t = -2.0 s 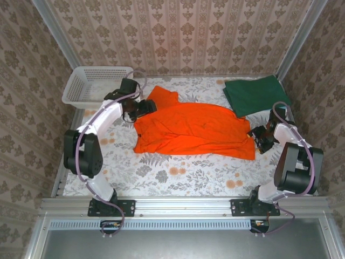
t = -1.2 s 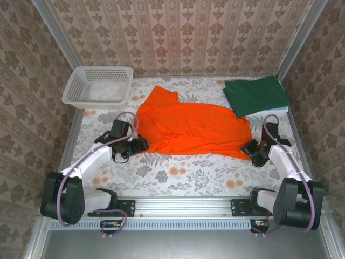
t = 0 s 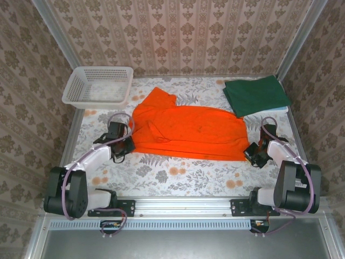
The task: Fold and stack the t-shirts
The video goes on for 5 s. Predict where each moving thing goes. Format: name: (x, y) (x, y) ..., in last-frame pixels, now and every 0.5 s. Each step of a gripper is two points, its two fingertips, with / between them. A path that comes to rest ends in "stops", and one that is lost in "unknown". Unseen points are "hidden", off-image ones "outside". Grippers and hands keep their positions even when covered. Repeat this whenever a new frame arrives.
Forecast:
robot's left gripper: (130, 147)/(130, 147) (122, 154)/(125, 152) (138, 138)/(142, 137) (136, 154)/(138, 154) (133, 153)/(135, 153) (132, 153)/(135, 152) (132, 153)/(135, 152) (131, 152)/(134, 151) (130, 153)/(133, 152) (129, 153)/(132, 152) (147, 143)/(151, 143)
robot's right gripper: (248, 159)/(248, 160) (245, 165)/(247, 167) (241, 155)/(247, 162) (171, 136)/(179, 136) (156, 142)/(163, 139) (154, 148)/(160, 144) (158, 145)/(161, 143) (162, 141)/(162, 141) (169, 136)/(170, 136) (185, 130)/(193, 132) (224, 141)/(231, 147)

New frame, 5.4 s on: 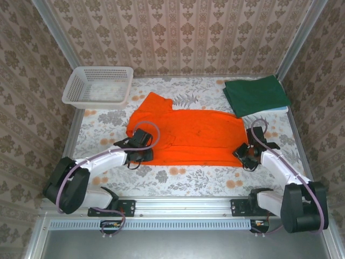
orange t-shirt: (185, 135) (182, 138) (181, 139) (180, 141) (178, 144) (177, 148) (177, 150) stops
robot's left gripper: (146, 155)/(150, 155) (141, 162)/(144, 161) (132, 167)/(138, 165) (148, 151)/(151, 151) (149, 161)/(152, 161) (144, 171)/(147, 171) (136, 171)/(142, 171) (141, 114)/(150, 112) (137, 102)/(144, 101) (137, 103)/(143, 102) (140, 106)/(145, 106)
robot's right gripper: (235, 155)/(241, 161) (234, 160)/(239, 165) (233, 170)/(237, 174) (217, 162)/(220, 164) (206, 163)/(209, 165) (201, 170)/(204, 172) (207, 177)/(213, 180) (212, 133)/(223, 139) (211, 114)/(221, 119) stops

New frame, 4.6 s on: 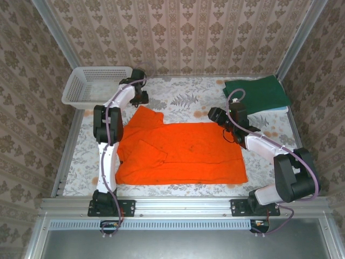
orange t-shirt: (177, 151) (177, 151) (177, 151) (177, 151) (177, 151) (177, 151) (177, 151) (179, 153) (180, 156) (181, 158) (181, 161)
robot's left gripper: (138, 103)/(144, 102) (140, 106)/(145, 106) (143, 106)/(143, 106) (144, 104)/(144, 104) (146, 104)/(146, 104) (146, 105)/(146, 105) (145, 107)/(145, 107) (141, 110)/(141, 110) (135, 120)/(135, 120) (129, 132)/(129, 132) (123, 140)/(123, 140)
robot's right gripper: (211, 111)/(220, 116) (213, 113)/(222, 118) (216, 110)/(225, 116) (229, 120)/(237, 123) (231, 121)/(237, 123) (232, 122)/(236, 123) (234, 122)/(234, 122) (234, 122)/(235, 122) (239, 129)/(239, 129) (241, 133)/(242, 133) (239, 136)/(240, 136)

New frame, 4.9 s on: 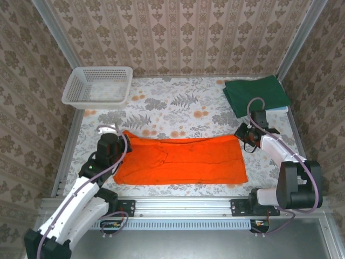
robot's left gripper: (125, 136)/(125, 136) (115, 152)/(119, 150) (120, 141)/(134, 136) (122, 138)/(129, 134) (119, 140)/(120, 140) (110, 139)/(119, 132) (135, 135)/(139, 134) stops
robot's right gripper: (239, 134)/(240, 134) (243, 142)/(248, 147) (228, 136)/(234, 140) (219, 139)/(226, 141) (225, 137)/(231, 140) (225, 135)/(234, 140) (170, 133)/(178, 134) (148, 137)/(154, 136) (148, 143)/(154, 142) (148, 145)/(150, 144) (148, 146)/(151, 144)

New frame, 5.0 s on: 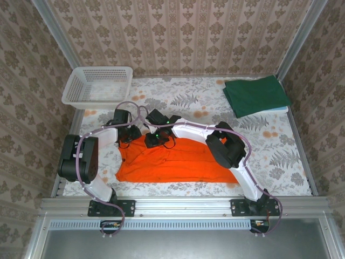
orange t-shirt: (182, 160) (182, 160) (182, 160) (181, 159) (180, 159) (181, 158) (185, 152) (196, 139) (197, 135) (196, 134) (196, 132)
robot's left gripper: (134, 136)/(138, 135) (134, 136)/(138, 135) (134, 136)/(138, 135) (134, 136)/(138, 134) (129, 134)/(137, 131) (135, 139)/(147, 136) (147, 131)/(157, 129) (175, 101)/(184, 101) (168, 90)/(182, 90) (154, 114)/(163, 113) (157, 100)/(166, 99)
robot's right gripper: (148, 146)/(151, 144) (152, 148)/(152, 148) (156, 158)/(156, 158) (158, 162)/(162, 160) (184, 145)/(191, 145) (214, 139)/(223, 142) (218, 141)/(228, 145) (224, 139)/(234, 144) (202, 157)/(211, 158) (200, 162)/(207, 163) (198, 162)/(205, 163)

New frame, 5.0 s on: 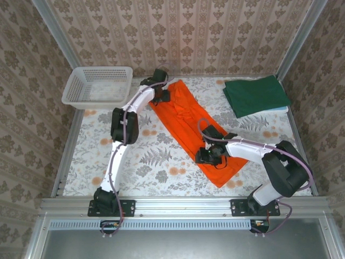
orange t-shirt: (196, 132) (188, 135) (176, 136) (176, 136) (176, 136) (174, 134) (171, 134) stops
robot's left gripper: (157, 100)/(166, 100) (155, 94)/(166, 93) (147, 75)/(160, 72) (138, 107)/(149, 103) (155, 127)/(165, 125) (156, 120)/(166, 119) (149, 123)/(162, 122) (143, 158)/(153, 157) (140, 176)/(149, 174) (142, 178)/(146, 177) (147, 177)/(147, 177)
robot's right gripper: (198, 162)/(205, 163) (180, 161)/(187, 164) (155, 157)/(163, 161) (157, 147)/(167, 150) (198, 164)/(206, 166) (196, 166)/(202, 168) (190, 165)/(199, 169) (192, 174)/(200, 176) (189, 177)/(196, 178) (190, 178)/(194, 179) (192, 178)/(192, 178)

